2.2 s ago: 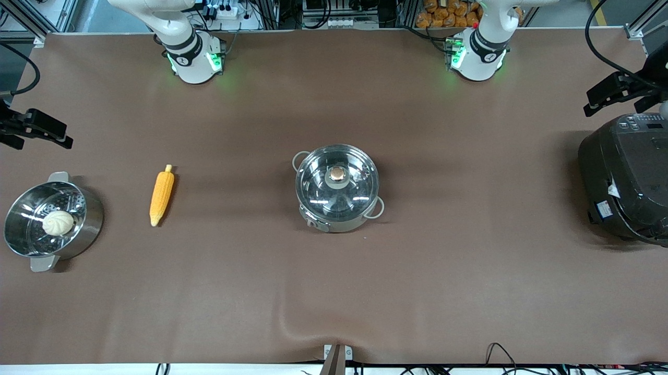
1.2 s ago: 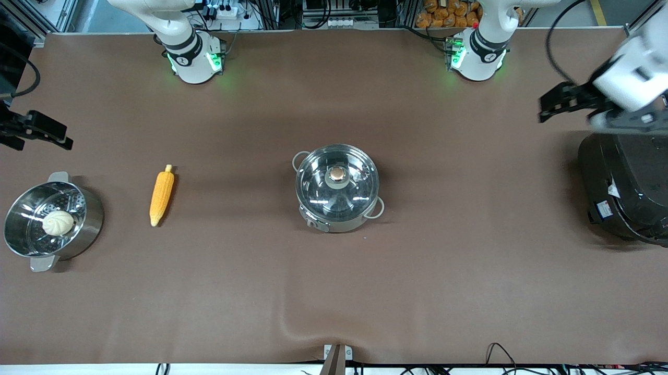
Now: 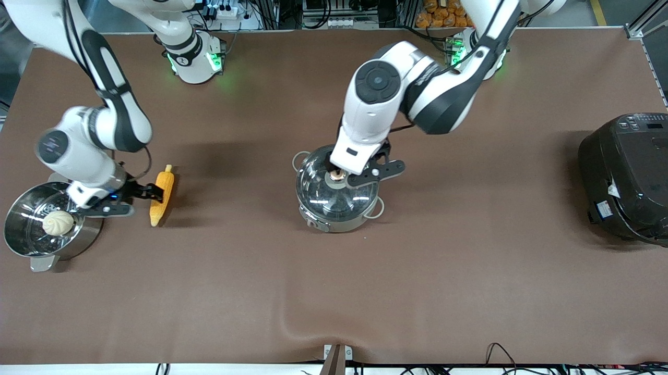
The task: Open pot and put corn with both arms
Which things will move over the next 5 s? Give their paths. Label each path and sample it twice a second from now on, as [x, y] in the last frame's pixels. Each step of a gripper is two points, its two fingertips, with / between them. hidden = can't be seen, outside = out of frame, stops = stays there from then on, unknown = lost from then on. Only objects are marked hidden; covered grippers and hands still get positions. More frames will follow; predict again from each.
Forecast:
yellow corn cob: [162, 195] [162, 195] [162, 195] [159, 195] [160, 194] [181, 190] [206, 186] [231, 181] [269, 179] [321, 185] [333, 188]
glass pot lid with knob: [337, 182] [337, 182] [337, 182] [337, 182] [337, 182] [337, 182] [383, 179] [451, 173] [524, 167] [584, 162] [589, 167]
robot's left gripper: [337, 172]/[369, 163] [321, 178]/[351, 167] [320, 181]/[349, 171] [322, 183]/[349, 173] [326, 182]/[345, 175] [328, 181]/[343, 176] [329, 181]/[344, 175] [388, 171]/[407, 164] [521, 166]/[543, 163] [601, 155]/[621, 153] [590, 168]/[609, 166]
robot's right gripper: [132, 202]/[160, 201] [145, 195]/[171, 194] [150, 191]/[171, 190] [154, 190]/[165, 190] [149, 189]/[161, 187] [176, 185]/[187, 184] [187, 182]/[199, 182] [188, 179]/[200, 179] [267, 169]/[279, 169] [324, 181]/[335, 183] [321, 177]/[345, 181]

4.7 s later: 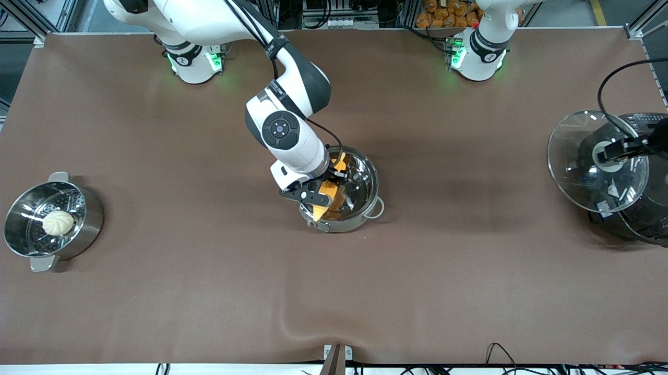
glass pot lid with knob: [598, 161] [582, 172] [552, 177] [528, 178] [511, 189] [494, 202] [484, 206] stops
robot's left gripper: [600, 160]/[620, 157] [584, 172]/[602, 170] [553, 175]/[570, 173] [520, 176]/[536, 173] [510, 184]/[524, 181] [493, 200]/[507, 198] [481, 204]/[495, 203] [490, 214]/[519, 209] [553, 186]/[593, 178] [569, 149]/[613, 141] [580, 136]/[624, 127]
robot's right gripper: [326, 180]/[338, 183] [313, 176]/[343, 182] [235, 193]/[267, 199] [136, 204]/[171, 205] [58, 159]/[96, 161] [24, 138]/[67, 139] [16, 142]/[61, 144] [13, 138]/[58, 139] [14, 131]/[59, 133] stops

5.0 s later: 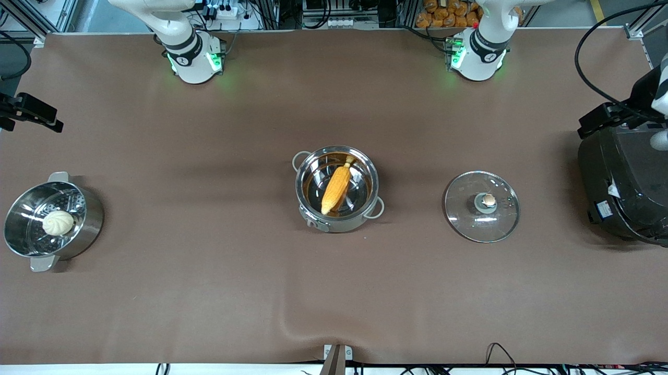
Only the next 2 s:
robot's left gripper: [581, 136]/[625, 126] [579, 129]/[621, 122] [581, 125]/[625, 124] [586, 125]/[632, 123] [587, 122]/[633, 120]

